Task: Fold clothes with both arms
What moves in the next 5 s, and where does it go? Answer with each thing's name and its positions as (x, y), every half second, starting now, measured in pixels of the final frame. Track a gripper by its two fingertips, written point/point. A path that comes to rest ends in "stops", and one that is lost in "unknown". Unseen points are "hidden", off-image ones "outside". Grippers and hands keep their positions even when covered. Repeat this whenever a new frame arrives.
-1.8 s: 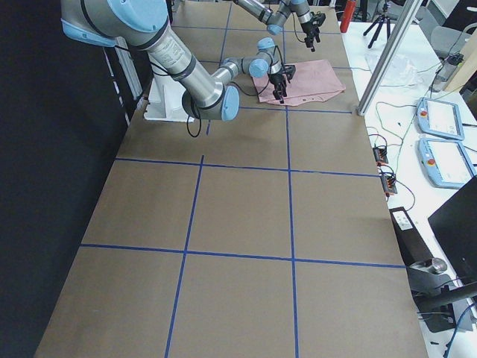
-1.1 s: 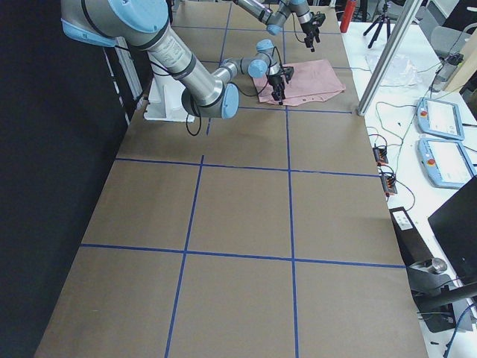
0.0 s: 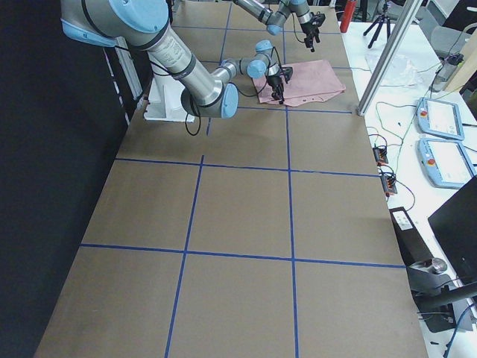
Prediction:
pink shirt: (300, 83) (296, 83) (284, 93) (271, 103) (270, 104) stops
robot's left gripper: (318, 45)/(313, 54) (318, 45)/(313, 53) (317, 45)/(312, 53) (317, 46)/(311, 54) (316, 47)/(311, 55) (306, 50)/(302, 57) (271, 55)/(269, 60) (241, 70)/(242, 75) (227, 82)/(228, 86) (225, 85)/(226, 89) (224, 85)/(226, 89)
robot's right gripper: (282, 103)/(281, 105) (281, 99)/(281, 99) (270, 102)/(270, 102) (245, 115)/(245, 115) (239, 117)/(238, 121) (234, 106)/(231, 119) (232, 100)/(230, 115) (238, 100)/(235, 115) stops

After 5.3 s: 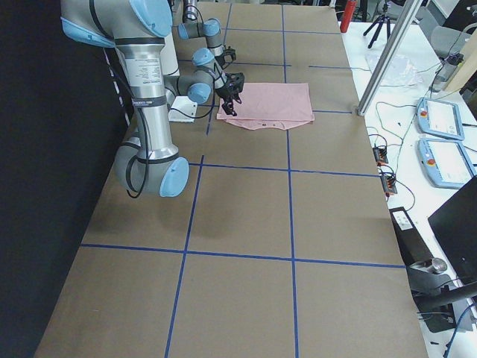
robot's right gripper: (238, 101)/(236, 116) (238, 102)/(236, 117) (236, 104)/(232, 115) (232, 109)/(228, 116) (229, 112)/(226, 118) (228, 114)/(226, 119) (229, 115)/(226, 120) (228, 116)/(226, 121) (228, 117)/(226, 121) (227, 119)/(227, 120) (227, 113)/(227, 113)

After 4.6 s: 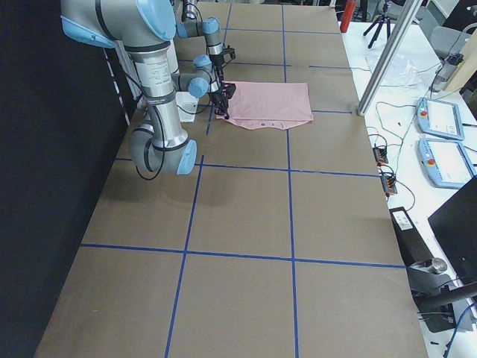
pink shirt: (266, 104) (260, 102) (256, 103) (252, 105) (249, 107) (251, 107) (254, 107) stops
robot's left gripper: (224, 88)/(224, 88) (222, 78)/(222, 78) (213, 57)/(213, 57) (221, 58)/(221, 59) (239, 62)/(239, 62) (265, 72)/(265, 72) (290, 70)/(290, 75) (291, 54)/(287, 62) (294, 20)/(287, 30) outside outside
robot's right gripper: (228, 119)/(228, 119) (226, 109)/(226, 109) (215, 92)/(215, 93) (219, 93)/(219, 93) (244, 99)/(244, 99) (265, 106)/(265, 106) (288, 108)/(286, 115) (300, 104)/(299, 117) (312, 126)/(318, 140) (304, 191)/(314, 211) (272, 236)/(276, 261)

